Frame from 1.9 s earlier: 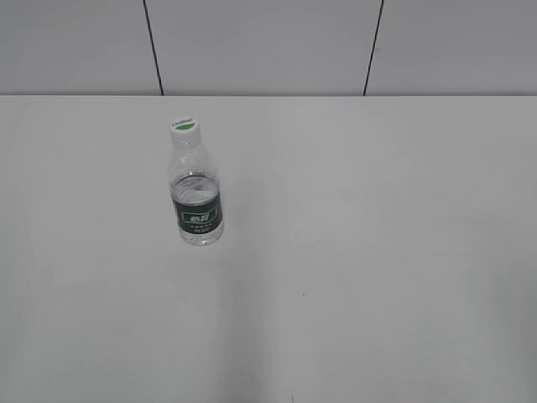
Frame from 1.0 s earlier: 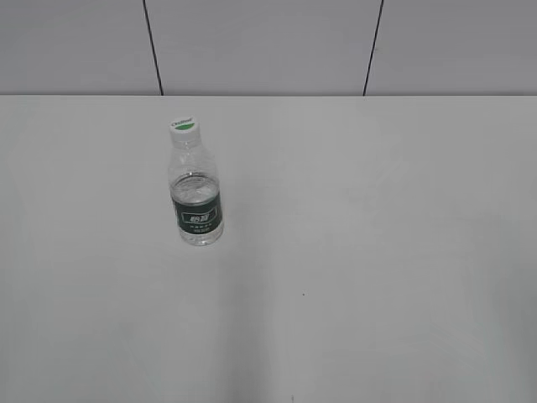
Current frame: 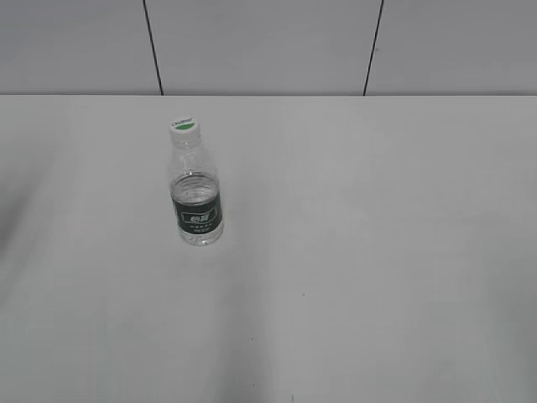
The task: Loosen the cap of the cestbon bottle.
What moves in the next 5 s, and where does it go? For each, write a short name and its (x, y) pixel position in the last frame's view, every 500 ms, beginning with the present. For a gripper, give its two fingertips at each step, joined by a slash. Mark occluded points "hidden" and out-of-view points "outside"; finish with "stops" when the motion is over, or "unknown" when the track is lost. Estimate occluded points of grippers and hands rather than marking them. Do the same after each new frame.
clear water bottle with green label: (195, 188) (195, 188) (195, 188) (195, 188) (195, 188) (197, 188) (198, 189) (222, 189) (269, 184) (296, 185) (297, 185)
white and green bottle cap: (185, 128) (185, 128) (185, 128) (185, 128) (185, 129) (187, 129) (188, 126) (214, 124) (267, 120) (297, 124) (296, 124)
robot's left gripper: outside (17, 131)/(36, 133) (94, 186)/(105, 195) (132, 180)/(149, 196) (176, 196)/(187, 216) (217, 199)/(226, 222) (219, 202)/(225, 220) (229, 207)/(234, 223) (306, 175)/(312, 195) (312, 197)/(321, 214) (313, 196)/(321, 213)

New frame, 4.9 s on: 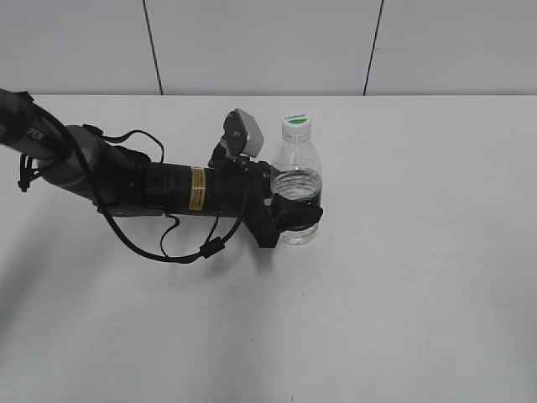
robot's right gripper: outside outside outside outside (513, 73)/outside (353, 57)/(402, 69) (297, 103)/(343, 109) (287, 118)/(332, 123) (277, 130)/(322, 137) (281, 137)/(315, 142) (285, 131)/(311, 135)

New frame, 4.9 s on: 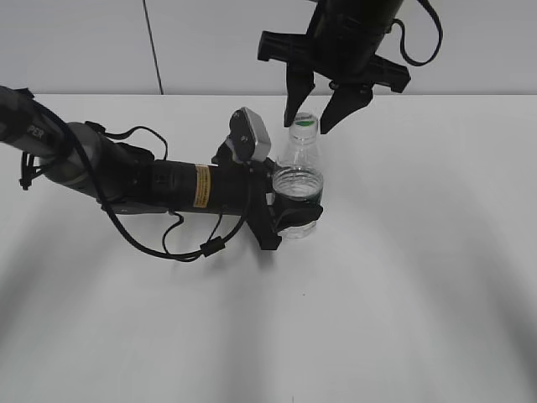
white and green bottle cap: (304, 125) (304, 125) (304, 124) (304, 124) (304, 123) (303, 122) (301, 121) (303, 119) (309, 109) (339, 110) (397, 148)
robot's right gripper: (283, 131)/(313, 135) (285, 131)/(311, 135) (287, 132)/(312, 133) (291, 136)/(308, 128) (295, 139)/(302, 123) (300, 139)/(293, 120) (301, 138)/(288, 120) (302, 135)/(289, 117) (308, 117)/(298, 98) (323, 107)/(324, 89) (403, 81)/(418, 75)

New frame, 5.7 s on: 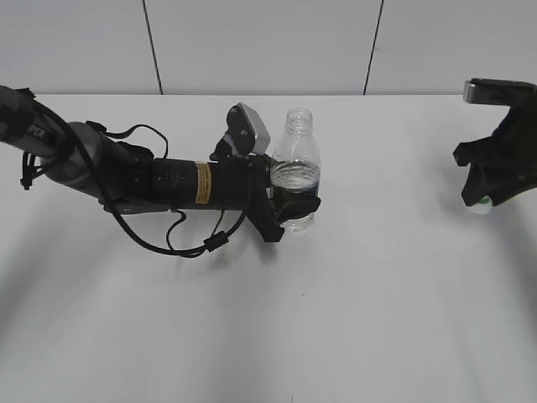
white and green bottle cap: (479, 203) (480, 217) (478, 220) (475, 223) stops
robot's left gripper: (307, 186)/(317, 204) (307, 186)/(317, 204) (307, 186)/(317, 203) (307, 186)/(317, 203) (300, 187)/(315, 211) (305, 148)/(321, 175) (299, 80)/(319, 108) (230, 14)/(264, 30) (55, 6)/(100, 18) outside/(8, 150) outside
robot's right gripper: (465, 204)/(484, 203) (468, 216)/(488, 215) (466, 219)/(486, 218) (461, 223)/(493, 221) (461, 226)/(493, 225) (461, 229)/(494, 228) (470, 210)/(504, 209) (504, 153)/outside (532, 165)/outside outside outside

